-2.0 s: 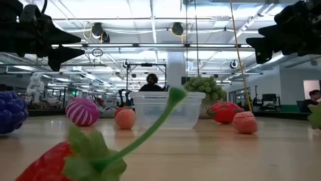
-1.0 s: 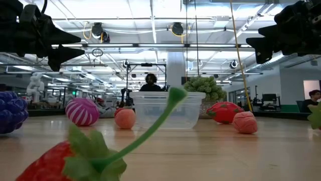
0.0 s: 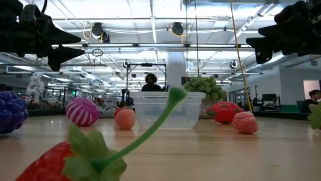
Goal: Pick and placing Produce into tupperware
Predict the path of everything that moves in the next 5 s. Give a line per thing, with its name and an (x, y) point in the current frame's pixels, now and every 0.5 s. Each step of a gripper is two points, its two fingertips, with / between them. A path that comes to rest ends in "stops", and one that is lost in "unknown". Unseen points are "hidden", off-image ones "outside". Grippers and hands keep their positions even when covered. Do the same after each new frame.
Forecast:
robot's left gripper: (85, 51)/(81, 39) (85, 51)/(81, 39) (85, 51)/(81, 38) (84, 32)/(77, 16) (86, 17)/(78, 0) (117, 28)/(117, 14) (130, 39)/(132, 23) (86, 58)/(89, 52) (85, 58)/(89, 52) (84, 56)/(85, 50) (87, 68)/(86, 64)
robot's right gripper: (259, 41)/(248, 50) (259, 37)/(248, 45) outside/(260, 2) outside outside (206, 14)/(203, 24) (216, 21)/(212, 30) stops

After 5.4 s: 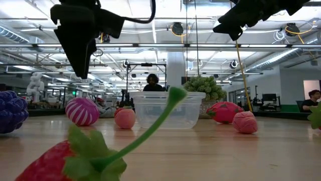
purple striped toy onion: (82, 112) (82, 112) (82, 112) (82, 112) (83, 112) (83, 112) (86, 112) (85, 111) (111, 80) (152, 43) (155, 81)
robot's left gripper: (84, 80)/(80, 78) (85, 93)/(79, 93) (84, 102)/(79, 104) (85, 112)/(80, 115) (84, 112)/(79, 116) (84, 112)/(80, 116) (85, 113)/(82, 115) (86, 113)/(84, 115) (97, 86)/(96, 82) (151, 48)/(153, 42) (155, 86)/(158, 84)
robot's right gripper: (218, 21)/(214, 30) (218, 21)/(214, 30) (218, 21)/(214, 30) (218, 21)/(214, 30) (218, 21)/(214, 30) (218, 21)/(214, 30) (218, 21)/(214, 30) (218, 21)/(214, 30) (218, 20)/(213, 29) (217, 16)/(213, 25) (219, 17)/(218, 23)

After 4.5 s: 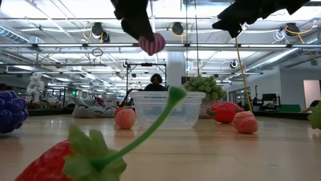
purple striped toy onion: (152, 43) (155, 81) (158, 98) (159, 103) (160, 105) (160, 111) stops
robot's left gripper: (151, 48)/(153, 42) (155, 86)/(158, 84) (160, 99)/(163, 98) (160, 103)/(163, 103) (158, 104)/(164, 103) (159, 101)/(165, 101) (139, 57)/(141, 53) (103, 79)/(113, 79) (109, 95)/(125, 92) (113, 103)/(128, 100) (113, 116)/(127, 115)

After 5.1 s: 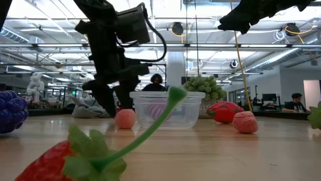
red toy strawberry: (123, 114) (123, 114) (123, 114) (123, 114) (123, 114) (121, 114) (117, 99) (131, 62) (156, 46) (161, 75) (161, 98)
robot's left gripper: (114, 118)/(129, 116) (114, 120)/(128, 119) (115, 119)/(128, 119) (116, 119)/(128, 119) (116, 119)/(128, 119) (118, 119)/(126, 119) (119, 108)/(125, 107) (129, 66)/(134, 59) (159, 41)/(163, 34) (159, 86)/(164, 83) (160, 98)/(165, 96)

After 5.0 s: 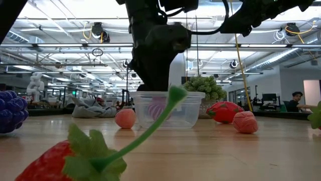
red toy strawberry: (161, 98) (161, 108) (161, 108) (163, 116) stops
robot's left gripper: (160, 98)/(165, 96) (160, 105)/(166, 105) (160, 105)/(165, 105) (159, 105)/(166, 105) (158, 90)/(164, 87) (113, 55)/(117, 50) (59, 34)/(71, 24) outside/(11, 20) outside/(21, 39) outside/(20, 39) outside/(45, 67)

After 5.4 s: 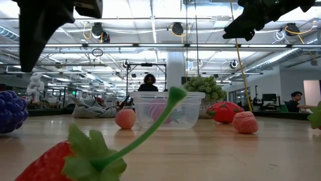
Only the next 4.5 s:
dark purple toy grapes: (7, 112) (4, 111) (1, 111) (2, 111) (0, 112) (1, 97) (42, 68) (109, 47) (127, 61) (145, 75)
robot's left gripper: outside/(22, 72) outside/(8, 95) outside/(18, 107) outside/(22, 112) outside/(15, 133) outside/(11, 132) (7, 77)/(51, 75) (141, 62)/(162, 50) (162, 83)/(181, 71) (159, 89)/(180, 77)

